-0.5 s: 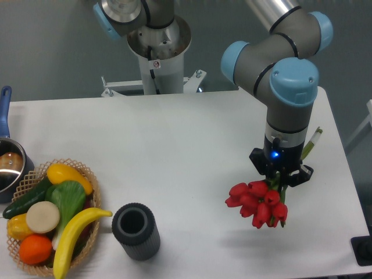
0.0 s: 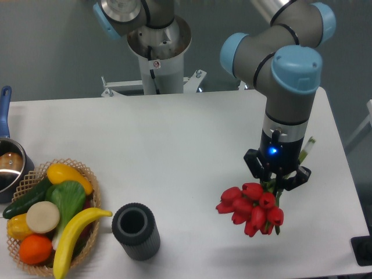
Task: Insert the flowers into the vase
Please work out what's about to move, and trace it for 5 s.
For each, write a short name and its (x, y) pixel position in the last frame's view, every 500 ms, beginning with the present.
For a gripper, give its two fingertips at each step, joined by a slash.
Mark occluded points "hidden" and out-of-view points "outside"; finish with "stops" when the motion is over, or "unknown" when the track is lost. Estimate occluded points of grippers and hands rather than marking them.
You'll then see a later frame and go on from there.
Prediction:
red tulip bouquet: (258, 202) (217, 192) (177, 182) (138, 178) (120, 189) (117, 195) (122, 201) (113, 205) (112, 214) (120, 214) (117, 213)
gripper: (273, 192)/(273, 192) (242, 210)/(242, 210) (187, 205)/(187, 205) (147, 189)/(147, 189) (120, 204)/(120, 204) (127, 206)/(126, 204) (131, 211)/(130, 209) (124, 213)/(120, 207) (130, 225)/(116, 203) (173, 227)/(147, 194) (235, 213)/(203, 190)

